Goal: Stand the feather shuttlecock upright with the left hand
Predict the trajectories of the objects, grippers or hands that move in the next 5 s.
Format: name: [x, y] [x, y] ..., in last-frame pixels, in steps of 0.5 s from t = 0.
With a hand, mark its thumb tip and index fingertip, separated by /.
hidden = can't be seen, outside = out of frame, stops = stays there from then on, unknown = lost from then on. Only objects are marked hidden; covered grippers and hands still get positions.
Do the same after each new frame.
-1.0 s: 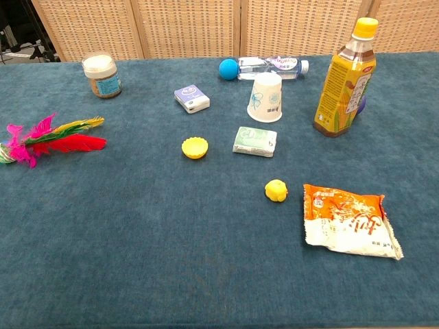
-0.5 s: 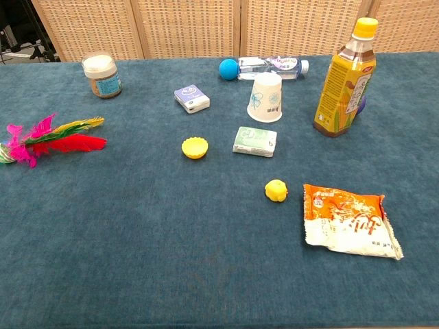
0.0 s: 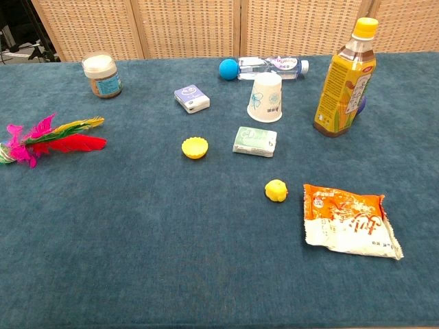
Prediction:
colorful feather shuttlecock: [48, 141] [48, 141] [48, 141] [48, 141] [48, 141] [48, 141] [48, 141] [48, 142] [57, 135] [75, 114] [83, 100]
left robot hand: outside outside outside [0, 107]/[5, 84] [29, 122]/[43, 103] [46, 129]/[57, 110] [61, 138]/[71, 120] [65, 143]/[72, 126] [67, 131]/[71, 120] [62, 106]/[68, 95] [47, 87]/[58, 76]

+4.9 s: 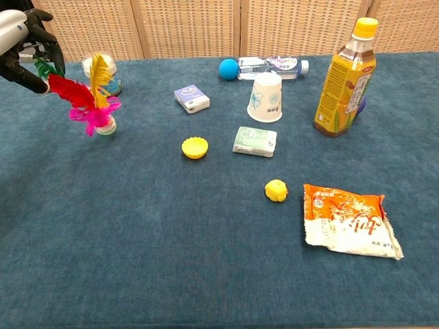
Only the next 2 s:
colorful feather shuttlecock: [86, 98] [70, 107] [70, 96] stops
left robot hand: [51, 85]/[61, 74] [34, 97]/[44, 84] [38, 86]/[45, 65] [38, 82]/[32, 14] outside

